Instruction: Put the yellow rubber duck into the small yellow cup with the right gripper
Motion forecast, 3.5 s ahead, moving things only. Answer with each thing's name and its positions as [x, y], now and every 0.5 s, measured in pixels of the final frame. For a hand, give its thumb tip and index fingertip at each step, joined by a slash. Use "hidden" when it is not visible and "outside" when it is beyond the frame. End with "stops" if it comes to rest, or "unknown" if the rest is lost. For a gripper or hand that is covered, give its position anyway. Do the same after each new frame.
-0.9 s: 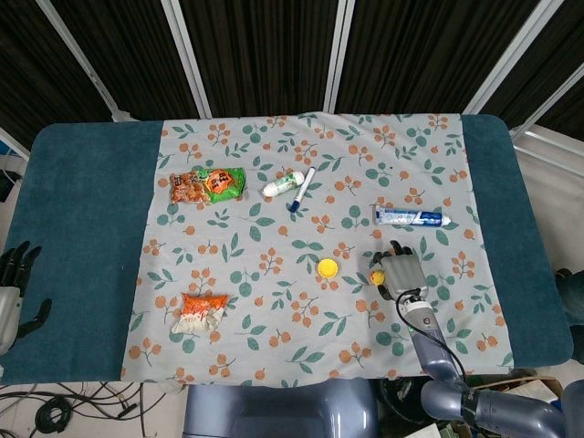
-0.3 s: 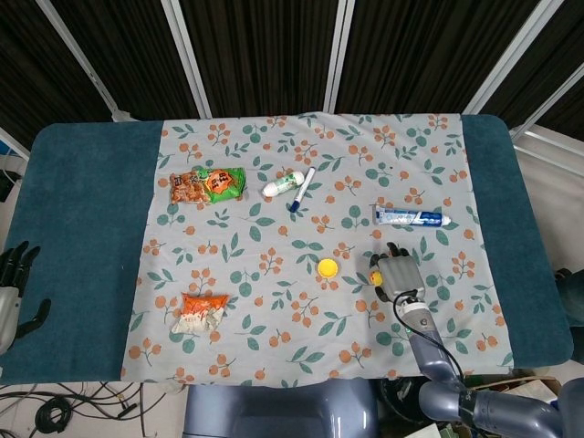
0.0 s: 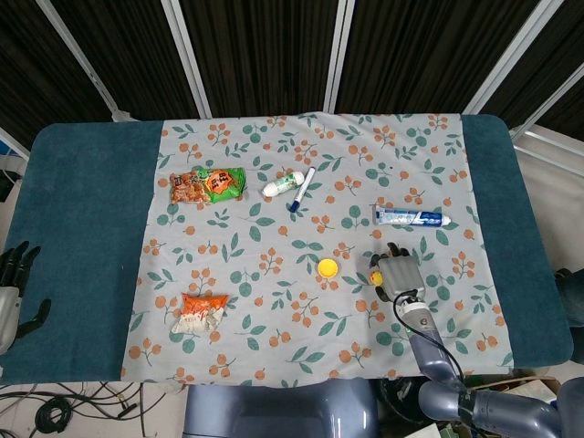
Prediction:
yellow rubber duck: [377, 277] [377, 277] [372, 272] [344, 264] [330, 264] stops
right robot hand: [377, 287]/[371, 265] [378, 285]/[371, 267] [372, 279]/[369, 264] [346, 271]/[340, 256] [333, 272]/[326, 256] [332, 274]/[326, 259] [333, 284]/[321, 247] [354, 283]/[339, 232]

